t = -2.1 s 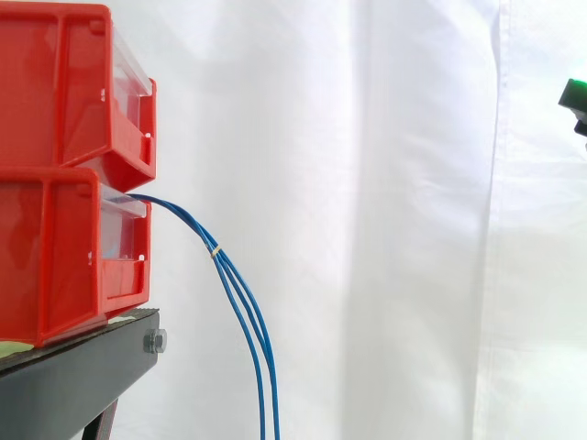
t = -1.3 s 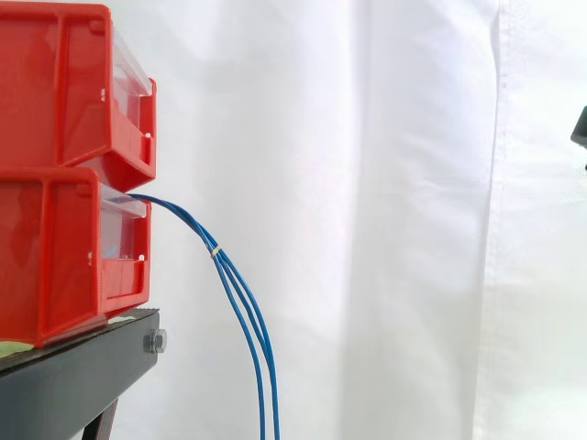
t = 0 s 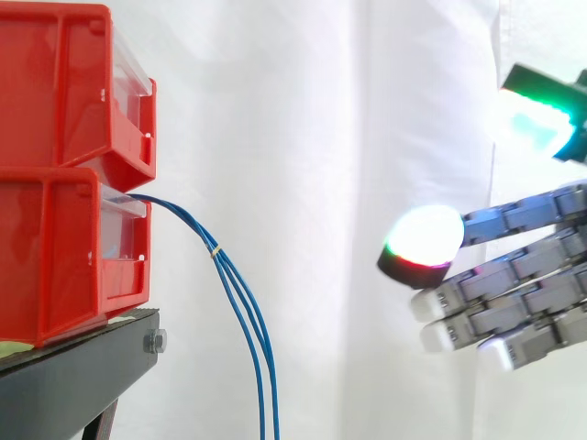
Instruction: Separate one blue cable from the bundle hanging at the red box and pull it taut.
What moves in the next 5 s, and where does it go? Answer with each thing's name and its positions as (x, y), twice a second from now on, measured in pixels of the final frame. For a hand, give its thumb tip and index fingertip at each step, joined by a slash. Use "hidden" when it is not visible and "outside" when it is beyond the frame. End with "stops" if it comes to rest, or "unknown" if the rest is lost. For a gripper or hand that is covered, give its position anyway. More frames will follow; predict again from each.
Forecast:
blue cable with yellow tape: (231, 291) (231, 291) (231, 291) (231, 291) (231, 291) (232, 291) (241, 288) (260, 280) (279, 271) (295, 253) (310, 249)
plain blue cable: (238, 287) (238, 287) (238, 287) (238, 287) (238, 287) (239, 287) (248, 284) (267, 275) (283, 267) (298, 251) (312, 247)
blue cable with bent end: (244, 284) (244, 284) (244, 284) (244, 284) (244, 284) (244, 285) (252, 283) (269, 276) (285, 271) (295, 259) (307, 252)
five-fingered robot hand: (500, 124)/(396, 229) (430, 149)/(326, 257) (361, 175)/(257, 284) (309, 189)/(203, 296) (284, 186)/(174, 286) (273, 190)/(162, 282) (266, 213)/(175, 294) (259, 218)/(199, 276) (253, 218)/(220, 256) (264, 209)/(241, 231) (290, 200)/(263, 227)

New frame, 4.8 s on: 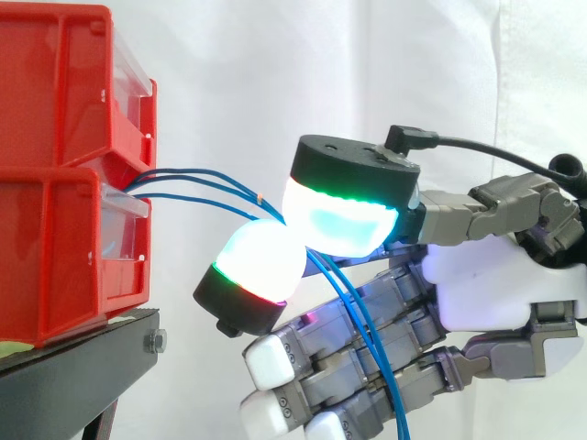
blue cable with yellow tape: (306, 249) (315, 247) (301, 247) (298, 246) (299, 249) (298, 248) (296, 247) (290, 254) (294, 256) (295, 254) (288, 254)
five-fingered robot hand: (287, 213)/(259, 224) (293, 181)/(271, 232) (278, 214)/(266, 237) (289, 236)/(262, 232) (276, 213)/(262, 232) (291, 224)/(262, 228) (276, 206)/(260, 227) (286, 230)/(260, 227) (278, 177)/(265, 231) (282, 214)/(276, 233) (279, 177)/(274, 232)

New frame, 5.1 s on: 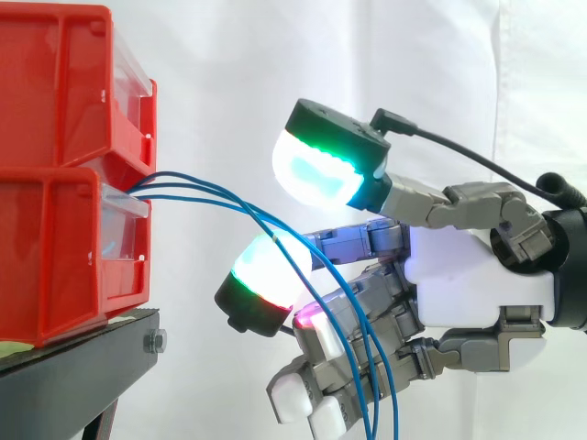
blue cable with yellow tape: (286, 254) (293, 252) (287, 254) (265, 265) (231, 282) (217, 289) stops
plain blue cable: (309, 247) (316, 247) (304, 254) (294, 260) (287, 266) (283, 269) (285, 275) (287, 278) (298, 280) (318, 260) (287, 251)
blue cable with bent end: (314, 249) (320, 247) (316, 249) (310, 250) (305, 250) (299, 255) (295, 259) (298, 260) (314, 256) (343, 248) (340, 247)
five-fingered robot hand: (278, 166)/(273, 232) (271, 211)/(282, 236) (276, 181)/(280, 234) (283, 199)/(281, 241) (291, 247)/(283, 253) (296, 265)/(289, 271) (295, 260)/(294, 284) (298, 271)/(300, 296) (304, 264)/(309, 300) (320, 206)/(332, 258) (334, 180)/(347, 230)

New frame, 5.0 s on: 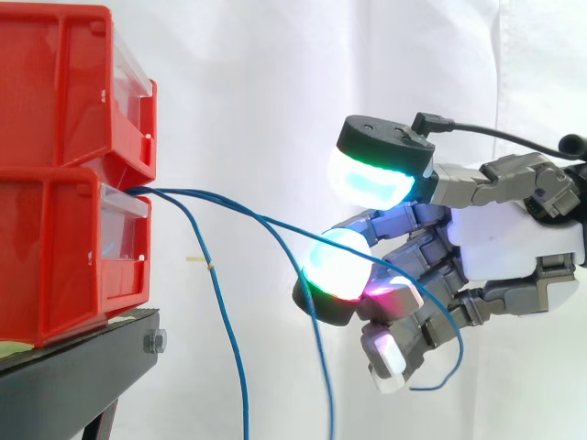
blue cable with yellow tape: (217, 288) (207, 291) (205, 294) (205, 294) (205, 293) (205, 293) (205, 293) (206, 293) stops
blue cable with bent end: (340, 247) (336, 254) (318, 268) (322, 262) (329, 250) (339, 249) (349, 247) (357, 215) (347, 218) (346, 212) (347, 207)
five-fingered robot hand: (334, 180)/(347, 230) (316, 178)/(324, 225) (297, 203)/(300, 250) (296, 203)/(301, 252) (300, 206)/(309, 260) (311, 209)/(323, 269) (323, 213)/(337, 278) (342, 169)/(356, 230) (343, 195)/(351, 220) (336, 196)/(349, 214) (341, 194)/(356, 210)

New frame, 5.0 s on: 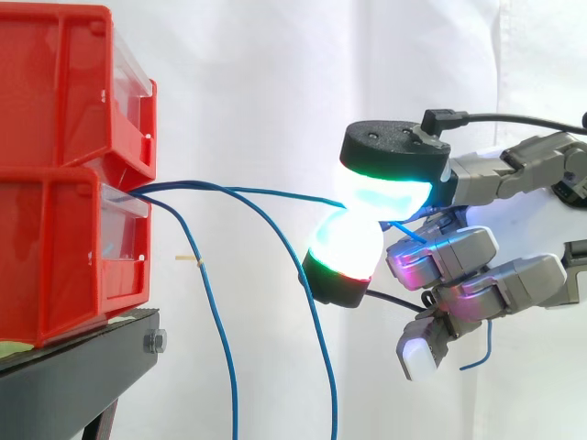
five-fingered robot hand: (341, 194)/(356, 210) (343, 196)/(358, 212) (344, 195)/(358, 211) (338, 186)/(356, 212) (334, 180)/(354, 213) (333, 188)/(354, 214) (335, 188)/(354, 214) (337, 189)/(354, 214) stops

